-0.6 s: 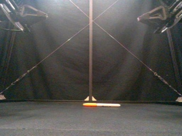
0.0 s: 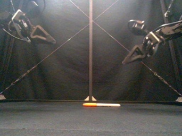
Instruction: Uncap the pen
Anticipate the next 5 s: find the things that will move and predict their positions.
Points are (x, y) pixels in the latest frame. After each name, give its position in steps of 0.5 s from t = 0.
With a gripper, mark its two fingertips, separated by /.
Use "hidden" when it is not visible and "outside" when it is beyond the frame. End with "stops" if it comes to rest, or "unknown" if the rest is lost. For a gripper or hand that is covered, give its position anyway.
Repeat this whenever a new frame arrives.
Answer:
white marker pen: (103, 105) (103, 105) (103, 105) (101, 101) (92, 87) (83, 76) (82, 75) (83, 74) (84, 71) (90, 72) (96, 73)
orange pen cap: (90, 105) (90, 105) (90, 105) (88, 101) (78, 86) (70, 74) (68, 73) (69, 72) (67, 70) (61, 70) (54, 71)
robot's left gripper: (50, 40)/(50, 40) (52, 54)/(52, 53) (54, 60)/(51, 56) (57, 63)/(54, 60) (59, 64)/(56, 60) (62, 70)/(61, 66) (63, 71)/(63, 68) (63, 70)/(62, 69) (60, 68)/(59, 67) (51, 69)/(50, 67) (48, 67)/(47, 66)
robot's right gripper: (123, 58)/(123, 58) (112, 82)/(111, 82) (109, 94)/(109, 94) (110, 97)/(110, 97) (99, 77)/(99, 78) (93, 69)/(92, 69) (92, 68)/(92, 69) (95, 70)/(95, 70) (99, 68)/(99, 69) (105, 67)/(104, 68) (107, 65)/(106, 66)

